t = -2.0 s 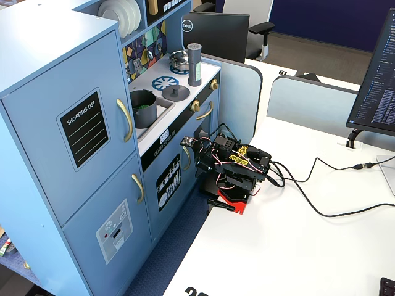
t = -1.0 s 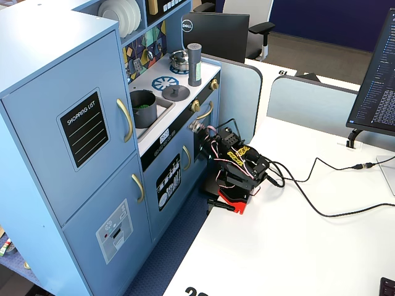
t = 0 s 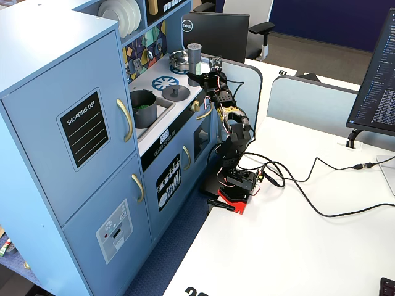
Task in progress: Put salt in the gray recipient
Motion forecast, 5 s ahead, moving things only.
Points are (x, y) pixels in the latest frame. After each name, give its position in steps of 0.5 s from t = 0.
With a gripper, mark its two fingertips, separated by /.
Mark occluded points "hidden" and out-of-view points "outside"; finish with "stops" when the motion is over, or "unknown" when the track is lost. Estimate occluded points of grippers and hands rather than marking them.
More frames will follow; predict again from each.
gray cylindrical salt shaker: (194, 65) (193, 62) (192, 59) (191, 57) (157, 73) (135, 81) (134, 81) (133, 82) (132, 80) (132, 84) (139, 80)
black robot gripper: (187, 74)/(201, 72) (185, 68)/(199, 66) (184, 62)/(197, 61) (182, 56)/(196, 55) (148, 63)/(159, 74) (128, 71)/(130, 89) (130, 68)/(130, 87) (129, 71)/(129, 89) (127, 68)/(127, 88) (128, 73)/(128, 91) (135, 71)/(136, 86)

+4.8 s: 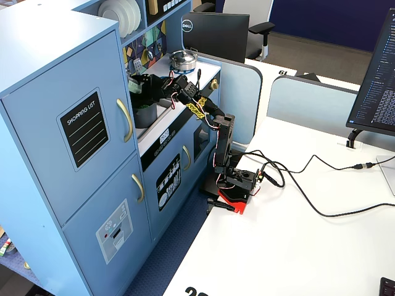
gray cylindrical salt shaker: (133, 86) (148, 72) (163, 59) (177, 59) (190, 60) (195, 61) stops
black robot gripper: (130, 76)/(128, 92) (142, 63)/(147, 76) (154, 51)/(166, 60) (168, 54)/(180, 60) (181, 58)/(194, 59) (185, 60)/(199, 60) (185, 62)/(199, 62) (184, 68)/(199, 68) (191, 89)/(202, 89) (197, 127)/(203, 128) (195, 166)/(198, 167)

